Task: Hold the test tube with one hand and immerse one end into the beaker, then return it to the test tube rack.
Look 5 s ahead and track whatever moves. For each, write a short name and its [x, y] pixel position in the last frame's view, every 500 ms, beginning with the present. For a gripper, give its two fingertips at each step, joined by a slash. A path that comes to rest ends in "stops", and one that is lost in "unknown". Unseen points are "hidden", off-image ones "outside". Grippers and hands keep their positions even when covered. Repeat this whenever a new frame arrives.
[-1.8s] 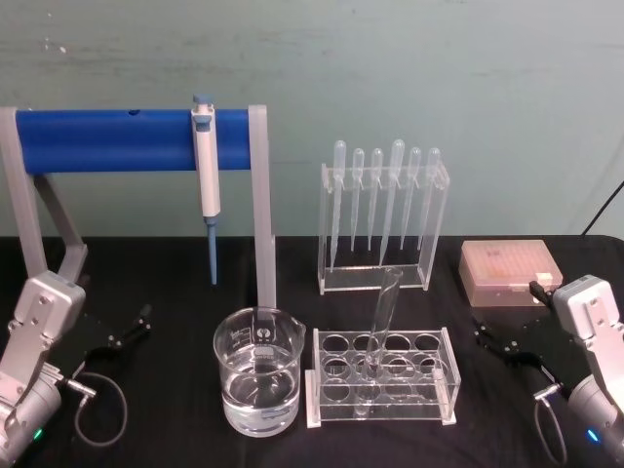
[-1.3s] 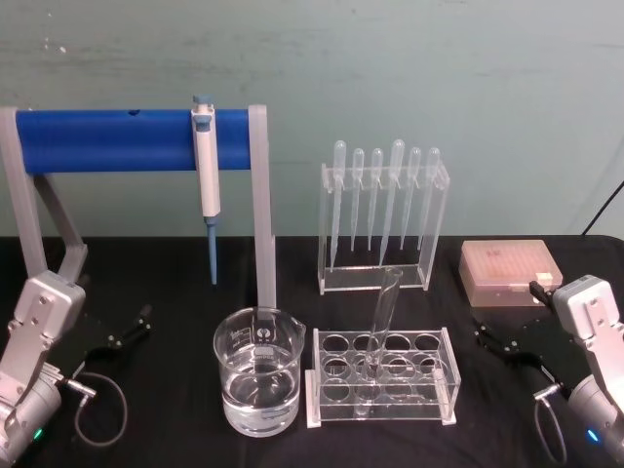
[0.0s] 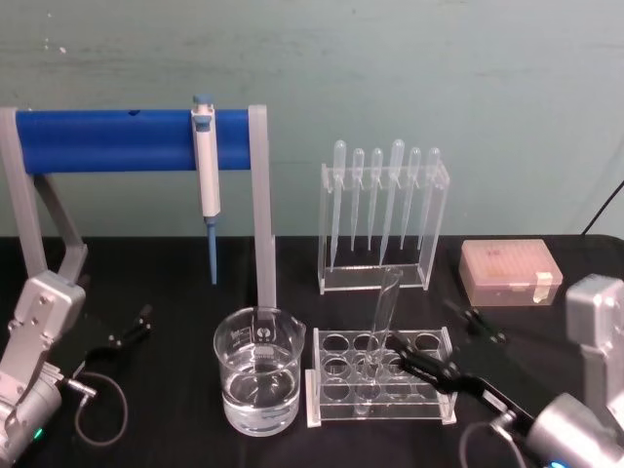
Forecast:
clear glass test tube: [377, 341] [377, 341] [377, 341] [378, 341] [378, 331] [376, 306] [376, 285] stops
robot's right gripper: [397, 341]/[447, 310] [353, 300]/[401, 281] [358, 288]/[391, 277] [367, 284]/[379, 280] [366, 278]/[377, 273] [358, 253]/[370, 246] [352, 232]/[365, 223] stops

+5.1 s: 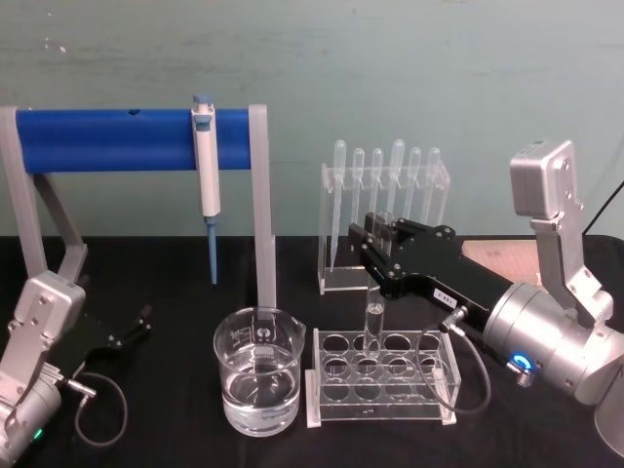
clear glass test tube: [377, 286] [369, 286] [331, 263] [281, 256] [254, 272] [253, 283] [252, 298] [250, 315] [250, 323] stops
robot's right gripper: [354, 233]/[367, 225] [351, 235]/[363, 226] [306, 212]/[319, 202] [250, 194]/[263, 185] [224, 220]/[237, 210] [224, 233]/[236, 224] [223, 247]/[235, 238] [219, 271]/[231, 261] [221, 282]/[233, 272] stops

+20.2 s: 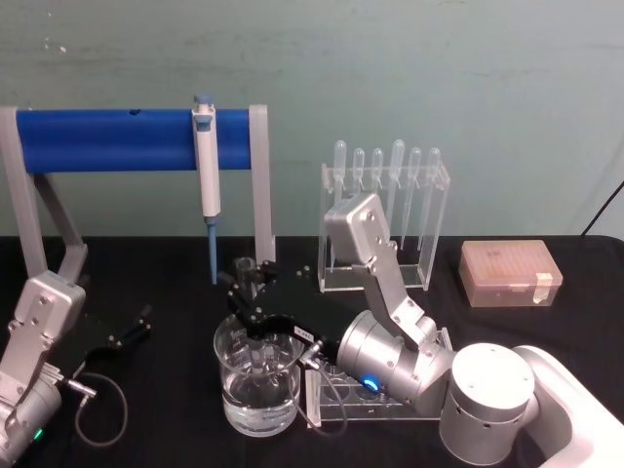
clear glass test tube: [253, 322] [257, 305] [288, 278] [356, 266] [392, 287] [386, 306] [383, 318] [381, 325] [377, 332] [376, 340] [376, 344]
robot's right gripper: [224, 280]/[236, 270] [224, 259]/[236, 248] [251, 226]/[265, 215] [346, 211]/[360, 201] [379, 237]/[393, 227] [368, 258]/[381, 249] [367, 269]/[380, 260] [365, 277]/[378, 268] [362, 283]/[375, 275] [360, 293]/[373, 284] [359, 300]/[371, 292]

